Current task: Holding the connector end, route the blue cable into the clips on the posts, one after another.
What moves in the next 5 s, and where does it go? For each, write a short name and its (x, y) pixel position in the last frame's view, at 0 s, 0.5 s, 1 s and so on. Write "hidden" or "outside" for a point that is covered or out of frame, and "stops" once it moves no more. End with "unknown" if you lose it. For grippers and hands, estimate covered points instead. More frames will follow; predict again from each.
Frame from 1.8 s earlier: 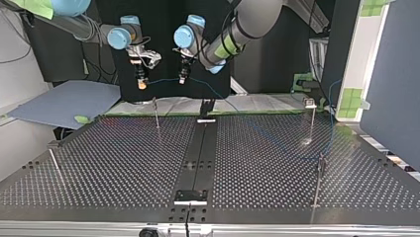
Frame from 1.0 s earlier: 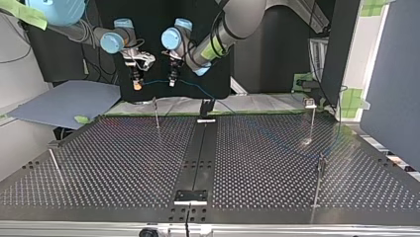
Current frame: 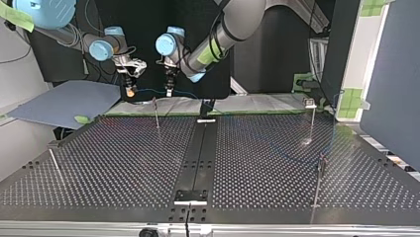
blue cable: (253, 130) (251, 130) (249, 134) (248, 131) (247, 134) (246, 135) (246, 129) (244, 130) (242, 131) stops
robot's left gripper: (169, 95) (170, 94) (165, 101) (164, 98) (166, 98) (165, 104) (167, 106) (170, 114) (174, 117) stops
robot's right gripper: (132, 91) (129, 91) (124, 95) (122, 95) (123, 96) (122, 99) (122, 102) (119, 105) (118, 109) (113, 112) (114, 114)

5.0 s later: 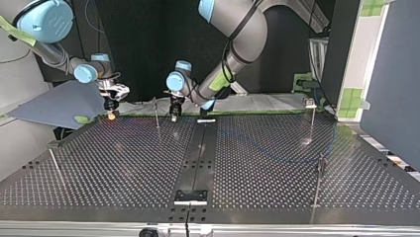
blue cable: (240, 134) (238, 133) (238, 131) (237, 128) (237, 125) stops
robot's left gripper: (174, 119) (173, 117) (171, 110) (161, 105) (164, 97) (160, 96) (159, 96) (159, 95) (158, 99) (162, 105) (166, 106)

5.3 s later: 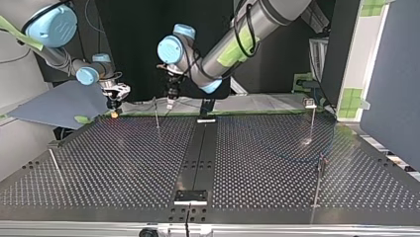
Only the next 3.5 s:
robot's left gripper: (170, 104) (176, 99) (186, 93) (195, 88) (200, 80) stops
robot's right gripper: (117, 112) (117, 112) (115, 113) (107, 114) (100, 125) stops

